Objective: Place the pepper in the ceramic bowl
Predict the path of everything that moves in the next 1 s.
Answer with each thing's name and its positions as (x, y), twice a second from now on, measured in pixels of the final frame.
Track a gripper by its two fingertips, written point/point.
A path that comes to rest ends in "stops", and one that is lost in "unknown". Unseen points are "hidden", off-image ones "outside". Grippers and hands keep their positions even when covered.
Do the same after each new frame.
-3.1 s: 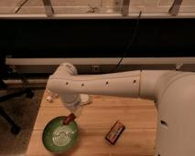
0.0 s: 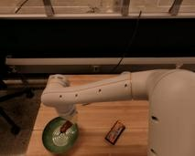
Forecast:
dark red pepper: (66, 127) (64, 130) (65, 137)
robot's right gripper: (75, 124)/(70, 120) (78, 129)/(61, 120) (77, 132)/(57, 121)

